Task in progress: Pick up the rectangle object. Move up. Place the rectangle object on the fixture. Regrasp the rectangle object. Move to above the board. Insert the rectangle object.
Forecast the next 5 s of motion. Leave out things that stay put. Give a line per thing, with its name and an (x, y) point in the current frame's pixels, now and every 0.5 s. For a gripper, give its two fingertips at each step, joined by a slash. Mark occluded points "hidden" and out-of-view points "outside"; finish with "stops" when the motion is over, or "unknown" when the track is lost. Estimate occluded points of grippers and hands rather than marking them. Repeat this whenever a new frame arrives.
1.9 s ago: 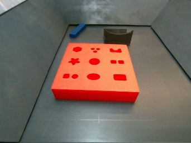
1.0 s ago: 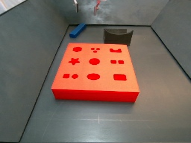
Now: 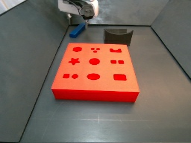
blue rectangular block: (78, 30) (78, 30) (78, 30) (78, 30) (77, 30) (74, 30) (74, 30) (74, 27) (74, 20) (73, 13) (71, 6)
gripper: (86, 28)/(72, 25) (83, 32)/(70, 29) (83, 32)/(69, 29) (83, 32)/(69, 29) (80, 31)/(72, 29) (79, 31)/(73, 30) (80, 30)/(74, 29) (79, 28)/(73, 27) (79, 21)/(73, 20) (79, 15)/(72, 15) (78, 7)/(71, 6)

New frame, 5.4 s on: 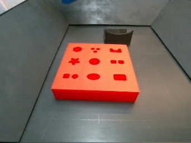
blue rectangular block: (70, 0) (75, 2) (84, 5) (94, 8) (102, 8) (109, 3) (115, 3) (120, 6) (120, 18) (120, 28) (120, 32)
gripper: outside (81, 3)/(73, 3) (89, 9)/(80, 9) (98, 14)/(88, 14) (108, 7)/(99, 7) (115, 3)/(105, 4) (122, 3)/(112, 4) (126, 6)/(117, 7) (124, 21)/(115, 20) (123, 32)/(115, 32) (128, 33)/(111, 32)

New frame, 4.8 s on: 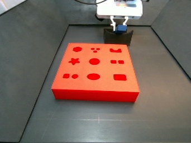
gripper: (124, 33)/(116, 32) (130, 26)/(112, 26) (134, 11)/(113, 10) outside outside outside outside outside outside outside (132, 17)/(112, 17)

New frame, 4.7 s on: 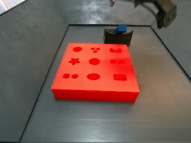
blue rectangular block: (120, 32) hidden hidden (123, 20) (126, 9) hidden hidden hidden (98, 1) (97, 1) (97, 3)
gripper: (134, 8)/(113, 7) (131, 23)/(112, 23) (126, 33)/(115, 34) (128, 25)/(119, 25) (133, 9)/(123, 10) outside outside outside outside outside outside

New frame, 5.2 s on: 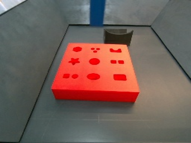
blue rectangular block: (98, 4) (112, 16) (120, 27) (124, 36) (128, 46) (127, 51) stops
gripper: outside (128, 8)/(110, 7) (129, 21)/(111, 20) (135, 35)/(118, 34) (139, 42)/(122, 41) (137, 48)/(121, 47) (137, 48)/(121, 47) (137, 48)/(121, 47) (138, 46)/(121, 46) (137, 48)/(121, 47) (137, 49)/(120, 48)

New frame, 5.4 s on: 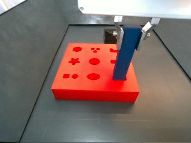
blue rectangular block: (127, 52) (126, 52) (126, 52) (126, 52) (126, 52) (126, 51) (127, 52) (126, 54) (120, 62) (116, 67) (115, 68)
red board with shaped holes: (96, 70) (96, 70) (96, 70) (96, 70) (96, 70) (96, 70) (96, 70) (95, 70) (93, 70) (91, 70) (90, 70)
gripper: (137, 49)/(120, 48) (137, 49)/(120, 48) (136, 49)/(119, 48) (136, 49)/(119, 48) (136, 47)/(120, 47) (136, 47)/(120, 47) (136, 48)/(120, 48) (136, 50)/(120, 50) (132, 58)/(117, 58) (124, 66)/(109, 66) (124, 66)/(109, 66)

